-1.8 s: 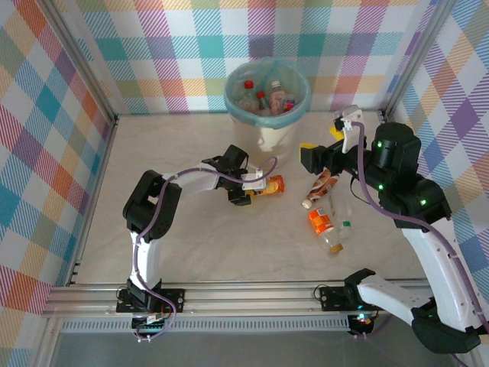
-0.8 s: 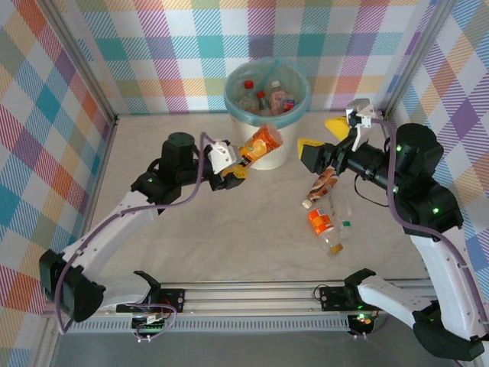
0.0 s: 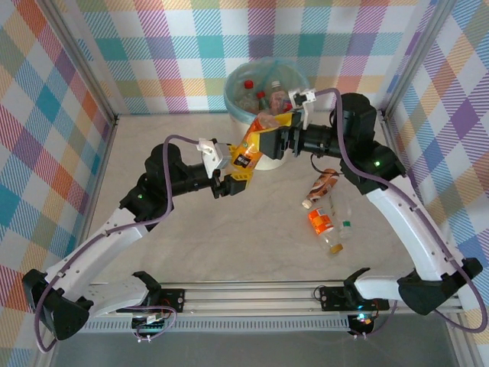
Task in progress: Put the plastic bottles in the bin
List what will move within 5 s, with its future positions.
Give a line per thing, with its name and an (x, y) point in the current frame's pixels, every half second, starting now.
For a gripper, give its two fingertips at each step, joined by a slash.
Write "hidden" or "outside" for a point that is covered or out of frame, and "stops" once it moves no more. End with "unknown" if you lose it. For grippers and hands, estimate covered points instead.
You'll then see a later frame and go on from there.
orange juice bottle with yellow cap: (252, 144) (251, 144) (262, 105) (272, 76) (269, 89) (268, 87) (266, 85) (266, 88) (267, 99) (264, 104) (258, 106)
robot's left gripper: (244, 154)/(253, 173) (241, 153)/(251, 176) (210, 138)/(233, 167) (197, 145)/(223, 173) (200, 151)/(225, 178) (201, 151)/(226, 178) (206, 152)/(230, 178) (210, 153)/(233, 178) (213, 154)/(235, 179) stops
robot's right gripper: (252, 136)/(267, 123) (248, 135)/(257, 125) (261, 84)/(277, 70) (266, 69)/(283, 61) (255, 91)/(269, 83) (251, 108)/(265, 101) (252, 100)/(265, 94) (273, 98)/(288, 90) (271, 107)/(287, 99) (257, 102)/(277, 96) (248, 97)/(264, 94)

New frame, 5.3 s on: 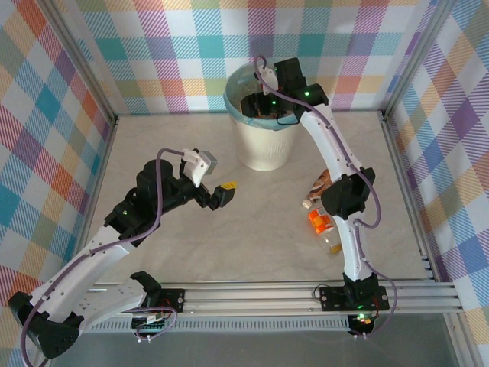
robot's left gripper: (213, 159)/(235, 182) (213, 159)/(235, 182) (217, 162)/(238, 181) (263, 183)/(279, 207) (268, 182)/(283, 209) (264, 182)/(279, 209) stops
robot's right gripper: (245, 108)/(260, 104) (254, 109)/(270, 105) (271, 91)/(293, 86) (312, 165)/(336, 161) (309, 212)/(332, 209) (306, 216)/(329, 213) (305, 218)/(327, 214) (305, 220)/(326, 216) (305, 219)/(324, 216) (305, 218)/(321, 215) (304, 214)/(319, 212)

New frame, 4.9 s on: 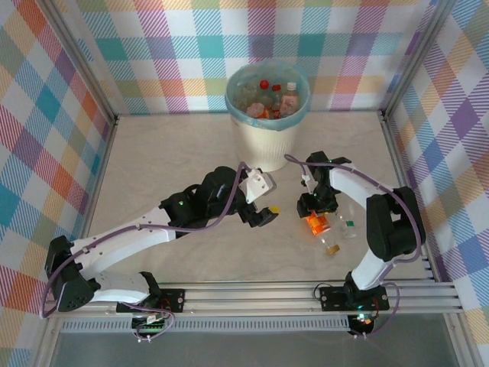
clear bottle with orange label: (321, 229) (314, 210) (294, 183) (276, 161) (270, 158) (268, 157) (268, 146) (268, 113) (272, 99) (274, 109) (271, 109)
robot's left gripper: (262, 180)/(277, 207) (254, 174)/(272, 202) (253, 167)/(272, 194) (267, 165)/(282, 187) (265, 163)/(276, 175) (264, 165)/(274, 178) (260, 164)/(273, 181) (215, 144)/(244, 168) (194, 151)/(225, 172) (197, 154)/(227, 175) (193, 155)/(225, 173)
robot's right gripper: (304, 216)/(319, 214) (299, 190)/(313, 188) (286, 148)/(295, 146) (272, 143)/(276, 139) (264, 136)/(267, 132) (263, 139)/(270, 132) (261, 142)/(266, 135) (259, 79)/(274, 72) (262, 80)/(278, 73) (265, 99)/(280, 92) (265, 103)/(285, 97)

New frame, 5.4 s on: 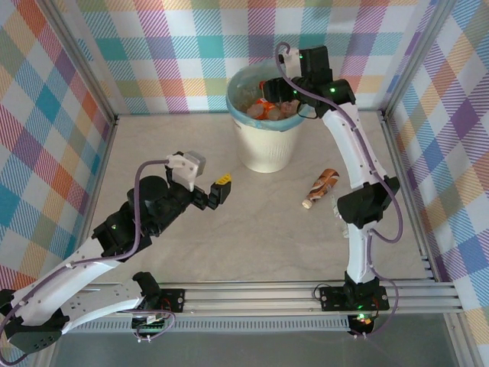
clear bottle with green label: (343, 211) (343, 211) (343, 211) (343, 211) (343, 211) (341, 212) (343, 204) (345, 195) (335, 178) (312, 153) (297, 143)
robot's left gripper: (196, 156)/(227, 173) (197, 156)/(228, 173) (224, 161)/(250, 182) (274, 172)/(291, 198) (287, 190)/(303, 213) (290, 190)/(308, 211) (292, 187)/(310, 208) (295, 187)/(312, 207) (291, 170)/(310, 188) (285, 160)/(304, 178) (297, 164)/(302, 172)
robot's right gripper: (267, 89)/(287, 83) (269, 95)/(286, 91) (310, 124)/(333, 123) (336, 188)/(363, 188) (328, 199)/(353, 200) (329, 207)/(347, 209) (333, 196)/(349, 198) (335, 186)/(350, 188) (327, 167)/(341, 169) (306, 137)/(314, 134) (286, 138)/(291, 130)

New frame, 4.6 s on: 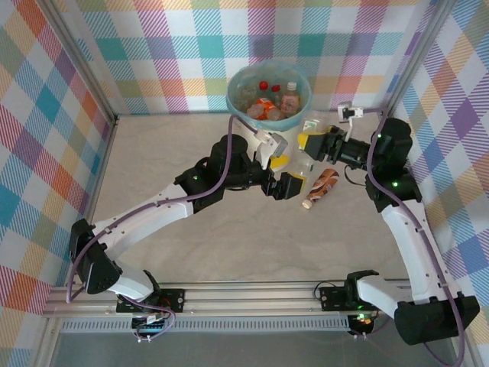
clear bottle with green label: (307, 148) (295, 141) (293, 149) (291, 147) (287, 109) (282, 96) (278, 94) stops
robot's left gripper: (288, 160)/(305, 179) (296, 164)/(301, 171) (292, 172)/(296, 180) (280, 168)/(290, 186) (241, 155)/(263, 182) (214, 145)/(243, 163) (203, 145)/(233, 157) (203, 145)/(233, 156) (217, 143)/(244, 154) (273, 159)/(293, 183) (302, 183)/(316, 208)
robot's right gripper: (299, 137)/(305, 132) (286, 138)/(290, 129) (283, 135)/(287, 123) (282, 138)/(283, 127) (279, 79)/(291, 74) (266, 67)/(282, 63) (265, 82)/(286, 77) (262, 84)/(281, 79) (271, 80)/(292, 77) (330, 123)/(355, 127) (338, 160)/(358, 170)

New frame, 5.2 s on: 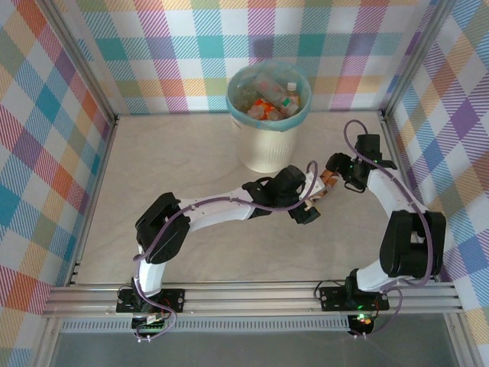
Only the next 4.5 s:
brown bottle with white cap: (322, 187) (322, 188) (321, 182) (320, 176) (310, 150) (296, 122) (279, 106) (266, 97) (260, 100) (258, 100)
robot's left gripper: (302, 187)/(316, 210) (300, 186)/(314, 210) (298, 186)/(313, 209) (295, 174)/(314, 196) (271, 137)/(295, 156) (220, 101)/(250, 110) (216, 101)/(244, 106) (216, 109)/(243, 114) (211, 108)/(240, 112) (197, 110)/(226, 112)
robot's right gripper: (332, 166)/(350, 177) (325, 172)/(340, 184) (323, 174)/(334, 183) (328, 159)/(339, 168) (318, 135)/(332, 140) (301, 77)/(319, 77) (277, 65)/(294, 58) (259, 90)/(280, 76) (255, 66)/(273, 55) (251, 79)/(268, 72)

